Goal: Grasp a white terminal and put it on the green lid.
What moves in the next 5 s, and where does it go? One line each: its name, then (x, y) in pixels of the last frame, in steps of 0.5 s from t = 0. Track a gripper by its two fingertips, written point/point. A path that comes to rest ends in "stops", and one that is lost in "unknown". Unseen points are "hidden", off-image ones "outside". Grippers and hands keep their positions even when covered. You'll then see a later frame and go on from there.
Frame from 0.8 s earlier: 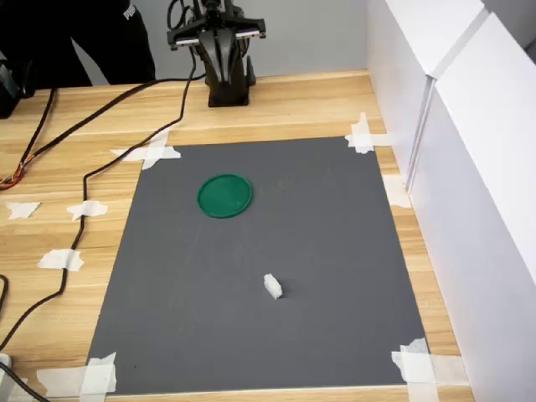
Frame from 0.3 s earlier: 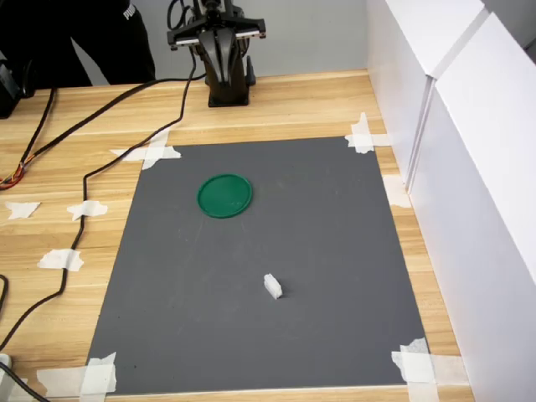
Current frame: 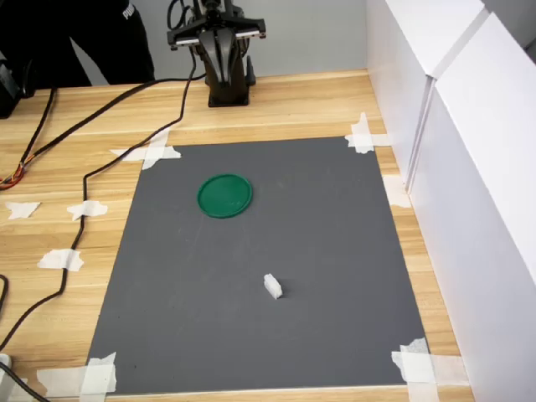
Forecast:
white terminal: (273, 286) (273, 286) (273, 286) (273, 286) (273, 286) (273, 286) (273, 286) (273, 286) (273, 286) (275, 286) (279, 273)
gripper: (226, 89)/(226, 89) (223, 95)/(223, 95) (214, 82)/(214, 82) (229, 104)/(223, 106) (246, 128)/(204, 149) (255, 154)/(207, 180) (283, 211)/(242, 240) (285, 252)/(245, 281) (288, 269)/(251, 297) (286, 278)/(260, 299) (281, 276)/(276, 281)

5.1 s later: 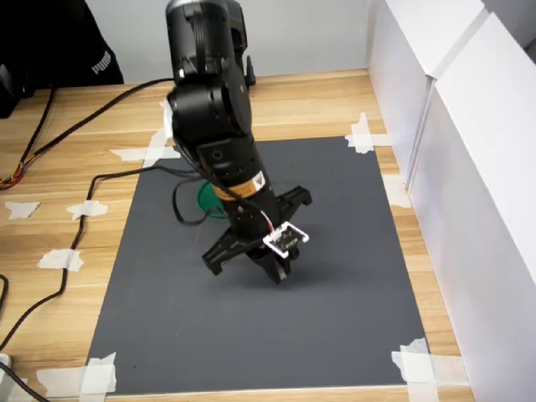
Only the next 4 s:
white terminal: (280, 268) (273, 199) (255, 175) (235, 176) (224, 179) (224, 184) (220, 187) stops
gripper: (282, 269)/(276, 273) (273, 201)/(267, 206) (254, 177)/(249, 181) (229, 171)/(224, 175) (226, 181)/(221, 185) (224, 186)/(220, 189) (231, 182)/(210, 198) (229, 141)/(203, 151) (203, 69)/(203, 69)

